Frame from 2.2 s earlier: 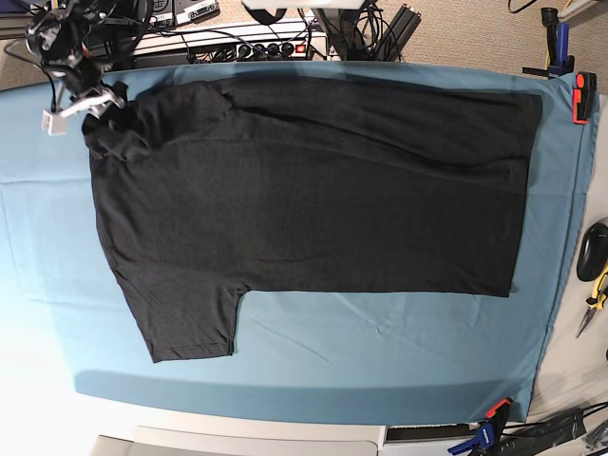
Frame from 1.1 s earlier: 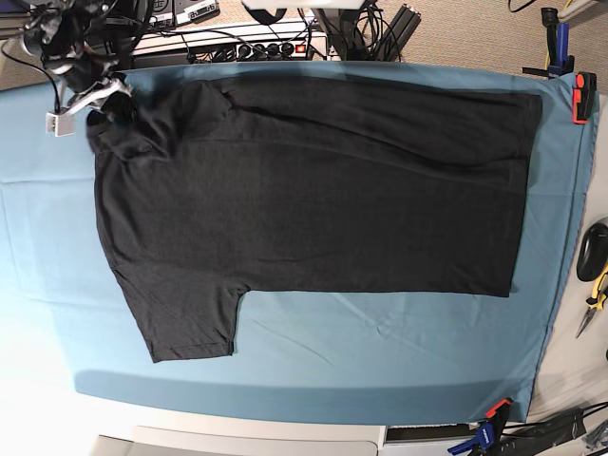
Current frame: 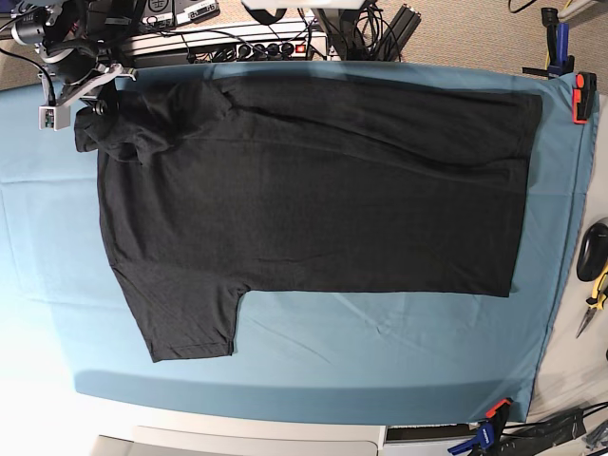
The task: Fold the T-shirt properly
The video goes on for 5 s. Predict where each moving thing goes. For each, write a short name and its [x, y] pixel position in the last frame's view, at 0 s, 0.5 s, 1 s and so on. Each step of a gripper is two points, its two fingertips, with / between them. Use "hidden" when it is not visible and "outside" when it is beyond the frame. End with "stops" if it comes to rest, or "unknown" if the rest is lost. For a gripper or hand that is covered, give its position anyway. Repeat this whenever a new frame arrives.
robot's right gripper: [119, 103]/[118, 102] [120, 103]/[116, 102] [117, 101]/[108, 100] [136, 102]/[123, 97] [115, 98]/[103, 91] [126, 101]/[113, 95] [136, 104]/[124, 98] [136, 97]/[135, 97] [127, 115]/[126, 115] [127, 118]/[126, 118] [183, 184]/[182, 184]

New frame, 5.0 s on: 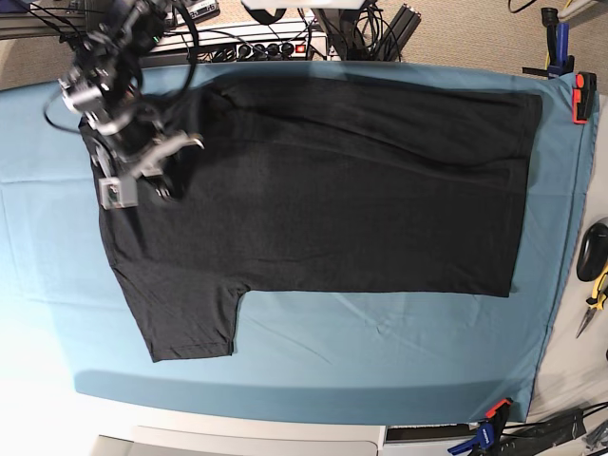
robot's right gripper: [183, 184]/[182, 184] [187, 222]/[186, 223] [227, 237]/[226, 237] [257, 209]/[238, 212] [165, 185]/[152, 178] [102, 140]/[86, 133] [104, 132]/[99, 120] [115, 139]/[112, 129] [124, 130]/[123, 128] [113, 130]/[110, 128] [76, 141]/[72, 140]

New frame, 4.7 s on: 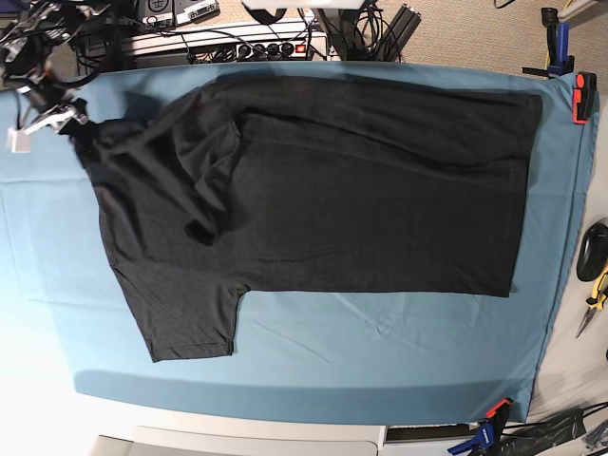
robot's left gripper: outside outside outside outside [603, 281]/[590, 279] [559, 276]/[545, 271] [559, 275]/[544, 271] [551, 274]/[537, 270] [554, 271]/[540, 268] [538, 279]/[525, 282] [538, 276]/[528, 285]
robot's right gripper: [98, 140]/[96, 138] [74, 140]/[71, 139] [80, 120]/[72, 117] [82, 146]/[66, 139] [110, 264]/[88, 257] [114, 317]/[101, 300] [111, 275]/[97, 260] [138, 285]/[124, 270] [141, 279]/[136, 274] stops

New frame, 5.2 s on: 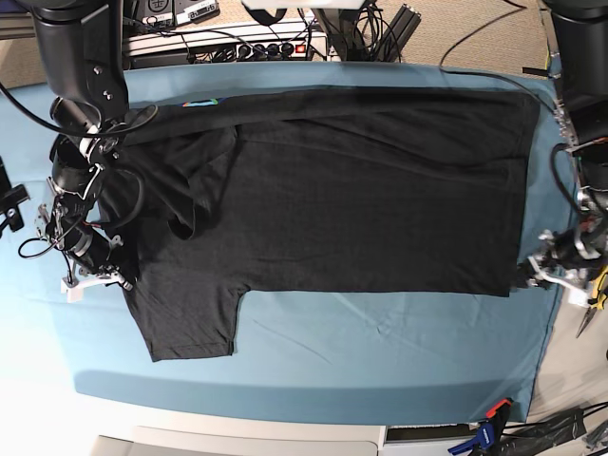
black T-shirt: [301, 200] [300, 200] [301, 202] [304, 203] [304, 200] [302, 190] [297, 177] [292, 167] stops
robot's left gripper: [529, 277]/[518, 286] [495, 283]/[487, 290] [493, 288]/[492, 289] [510, 319]/[510, 320] [507, 289]/[507, 289] [542, 278]/[542, 279] [537, 245]/[537, 246] [535, 219]/[535, 219] [533, 199]/[532, 199] [538, 193]/[531, 199] [541, 210]/[533, 214]
robot's right gripper: [141, 275]/[140, 274] [141, 275]/[140, 274] [141, 277]/[140, 277] [144, 295]/[144, 295] [153, 259]/[152, 259] [129, 232]/[128, 232] [114, 218]/[113, 218] [101, 199]/[101, 199] [104, 185]/[104, 185] [107, 183]/[100, 181] [90, 251]/[81, 245]

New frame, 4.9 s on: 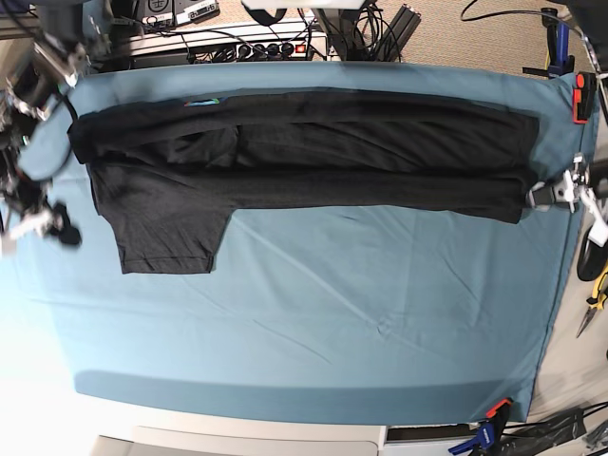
black T-shirt: [290, 163] [290, 163] [290, 163] [291, 163] [294, 161] [300, 155] [303, 154] stops
robot's left gripper: [542, 201]/[534, 206] [541, 221]/[531, 223] [541, 221]/[531, 223] [541, 221]/[531, 223] [540, 222]/[531, 224] stops
robot's right gripper: [86, 232]/[77, 227] [132, 267]/[124, 258] [129, 258]/[119, 249] [142, 248]/[141, 248] [113, 237]/[112, 237] [135, 166]/[134, 167] [170, 135]/[169, 135] [176, 107]/[175, 108] [167, 173]/[141, 177] [147, 183]/[131, 175] [158, 196]/[142, 190]

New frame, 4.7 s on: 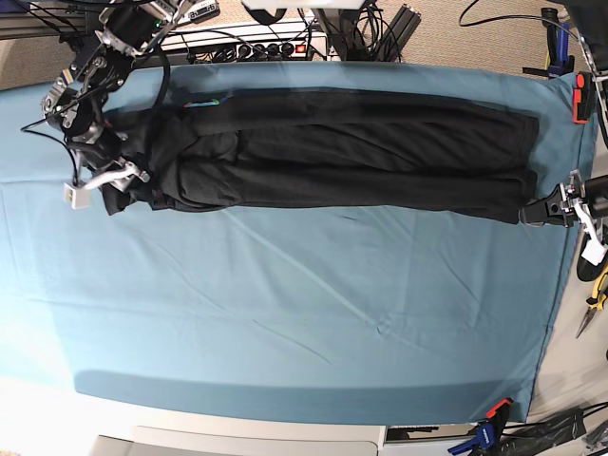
robot's right gripper: [159, 190]/[144, 182] [157, 196]/[141, 190] [170, 183]/[153, 178] [189, 184]/[171, 181] [188, 183]/[177, 181] [179, 193]/[169, 193] [176, 186]/[157, 184] [183, 187]/[166, 183] [189, 189]/[172, 184] [201, 189]/[184, 188] [200, 185]/[199, 185]

